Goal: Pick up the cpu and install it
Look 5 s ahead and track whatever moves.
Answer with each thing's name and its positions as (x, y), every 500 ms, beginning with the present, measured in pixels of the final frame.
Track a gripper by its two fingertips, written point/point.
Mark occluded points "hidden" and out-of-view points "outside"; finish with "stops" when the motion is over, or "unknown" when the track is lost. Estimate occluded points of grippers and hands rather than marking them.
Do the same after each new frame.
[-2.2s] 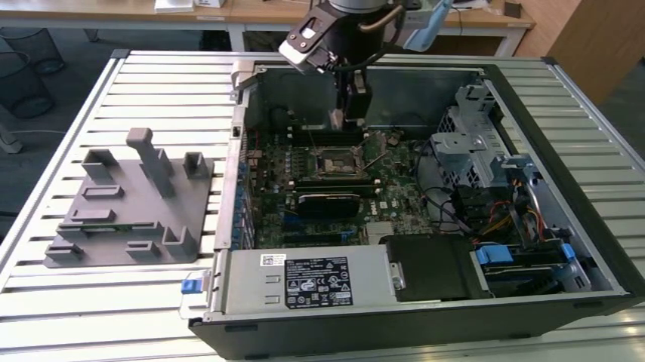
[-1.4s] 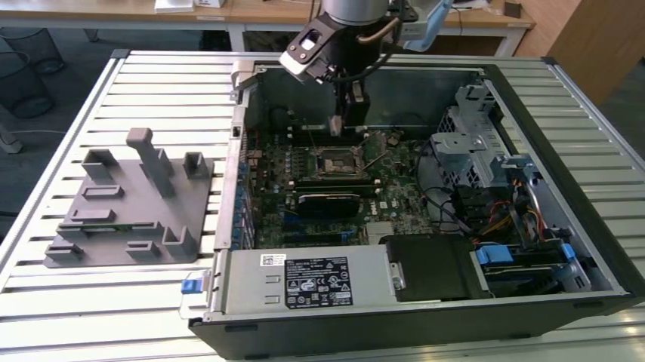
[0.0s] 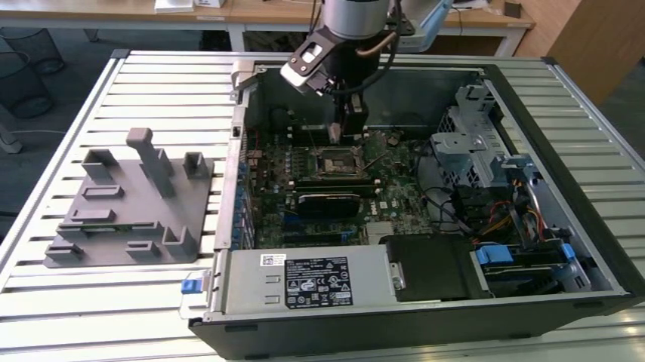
silver square CPU: (342, 132) (341, 134) (341, 138) (341, 140) (340, 143) (340, 145) (340, 147) (339, 150) stops
gripper: (345, 149)/(340, 131) (345, 152)/(340, 133) (344, 154)/(339, 136) (343, 156)/(339, 138) (342, 159)/(338, 141) (342, 162)/(338, 144) (341, 163)/(338, 145) (340, 165)/(336, 147) stops

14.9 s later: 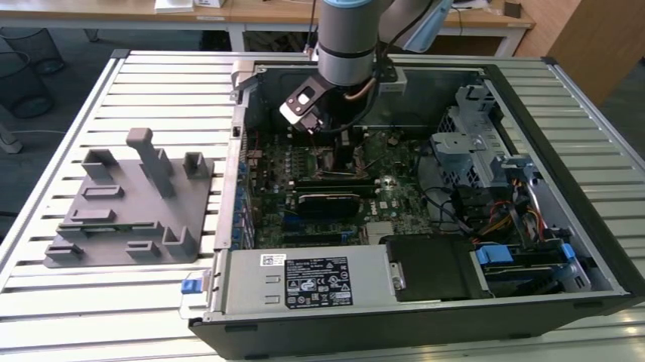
gripper: (338, 173)/(335, 153) (338, 169)/(336, 155) (337, 165)/(336, 159) (337, 162)/(337, 161) (337, 161)/(337, 161) (337, 161)/(337, 161) (337, 161)/(337, 160) (337, 161)/(337, 160) (337, 161)/(337, 160) (337, 160)/(337, 159) (337, 155)/(337, 155)

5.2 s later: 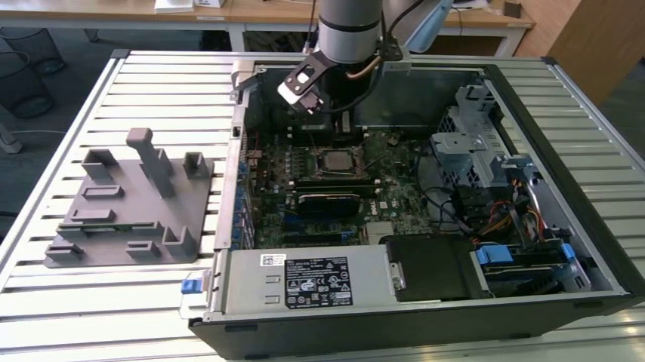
gripper: (337, 153)/(337, 153) (338, 145)/(338, 145) (339, 138)/(339, 137) (339, 139)/(339, 139) (340, 143)/(340, 143) (345, 143)/(345, 143) (357, 143)/(357, 143) (369, 143)/(368, 143) (373, 144)/(373, 143) (377, 143)/(377, 143) (380, 143)/(380, 143)

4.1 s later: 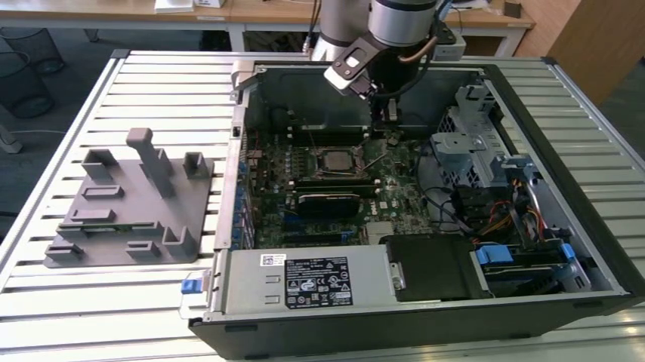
gripper: (374, 144)/(374, 143) (377, 143)/(377, 143) (381, 143)/(381, 143) (386, 143)/(386, 143) (391, 143)/(391, 143) (394, 144)/(393, 144) (394, 145)/(394, 145) (393, 148)/(393, 148) (387, 149)/(387, 148) (380, 149)/(380, 149) (377, 149)/(377, 149)

